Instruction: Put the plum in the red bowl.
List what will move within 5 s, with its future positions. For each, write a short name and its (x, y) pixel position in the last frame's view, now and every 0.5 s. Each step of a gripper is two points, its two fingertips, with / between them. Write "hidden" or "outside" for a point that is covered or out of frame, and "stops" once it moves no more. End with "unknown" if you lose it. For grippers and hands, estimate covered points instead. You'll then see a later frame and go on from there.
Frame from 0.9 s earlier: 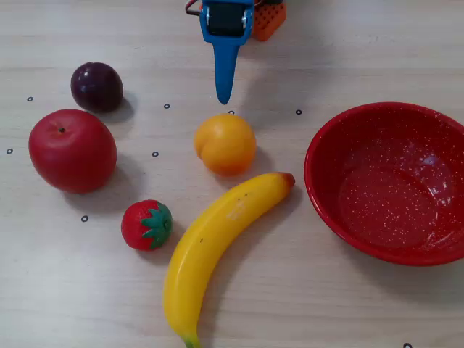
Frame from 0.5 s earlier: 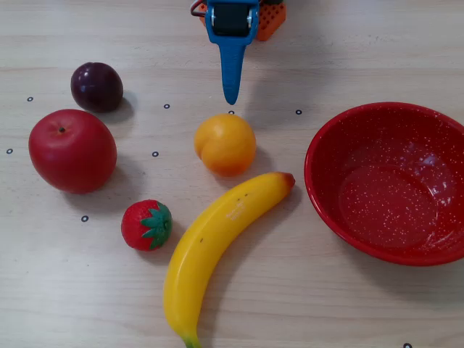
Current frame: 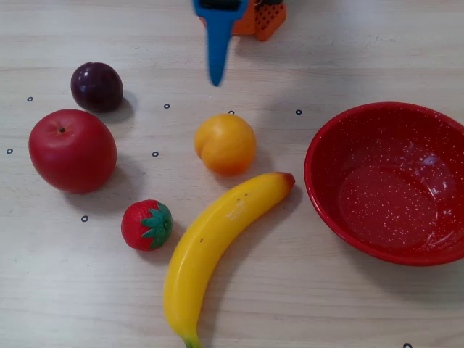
dark purple plum: (97, 87) (97, 87) (97, 87) (97, 87) (96, 86) (95, 85) (96, 77) (86, 31) (264, 26) (369, 104) (418, 200)
blue robot gripper: (216, 85)/(217, 81) (144, 67)/(148, 62) (111, 72)/(118, 49) (91, 80)/(100, 45) (94, 92)/(99, 55) (96, 103)/(98, 66) (98, 104)/(99, 65) (82, 59)/(93, 20) (281, 49)/(256, 12) (398, 135)/(353, 93) (423, 162)/(379, 124)

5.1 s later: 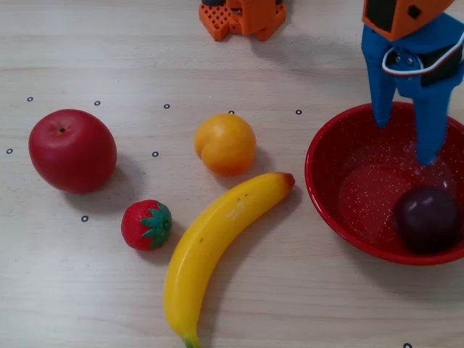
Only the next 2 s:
dark purple plum: (427, 220) (428, 218) (429, 216) (430, 214) (381, 205)
blue robot gripper: (426, 164)/(382, 126) (359, 135)/(330, 109) (292, 105)/(278, 91) (225, 76)/(226, 73) (227, 96)/(227, 92)

